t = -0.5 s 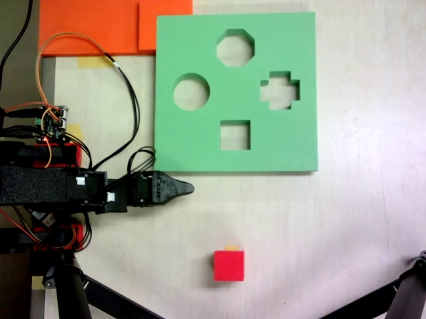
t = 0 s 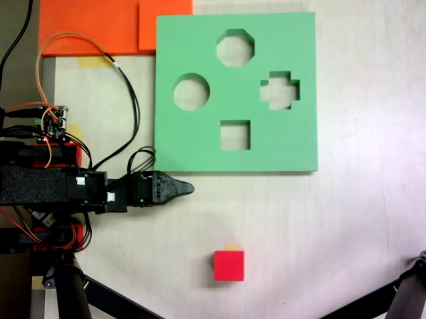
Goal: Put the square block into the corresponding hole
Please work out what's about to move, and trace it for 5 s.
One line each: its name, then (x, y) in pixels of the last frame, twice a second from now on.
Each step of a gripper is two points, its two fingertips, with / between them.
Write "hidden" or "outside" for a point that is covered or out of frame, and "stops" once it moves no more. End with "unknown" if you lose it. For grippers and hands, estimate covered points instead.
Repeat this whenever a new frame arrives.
red square block: (229, 266) (229, 266) (229, 266) (229, 266) (229, 266) hidden (228, 255) (226, 236) (235, 178) (235, 144) (233, 131)
black robot gripper: (193, 189)/(194, 189) (186, 199)/(187, 205) (178, 210)/(180, 221) (216, 236)/(216, 263) (224, 250)/(222, 305) (229, 247)/(228, 299) (228, 242)/(227, 271) (225, 224)/(225, 252) (232, 164)/(231, 194) (233, 129)/(232, 160) (232, 116)/(232, 146)

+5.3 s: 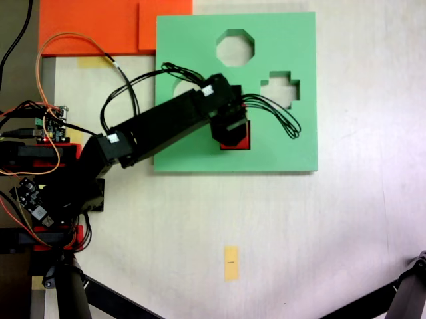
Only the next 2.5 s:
black robot gripper: (233, 113)/(232, 143) (235, 115)/(234, 145) (237, 116)/(239, 167) (194, 123)/(206, 165) (187, 150)/(197, 173) (193, 181)/(195, 185)

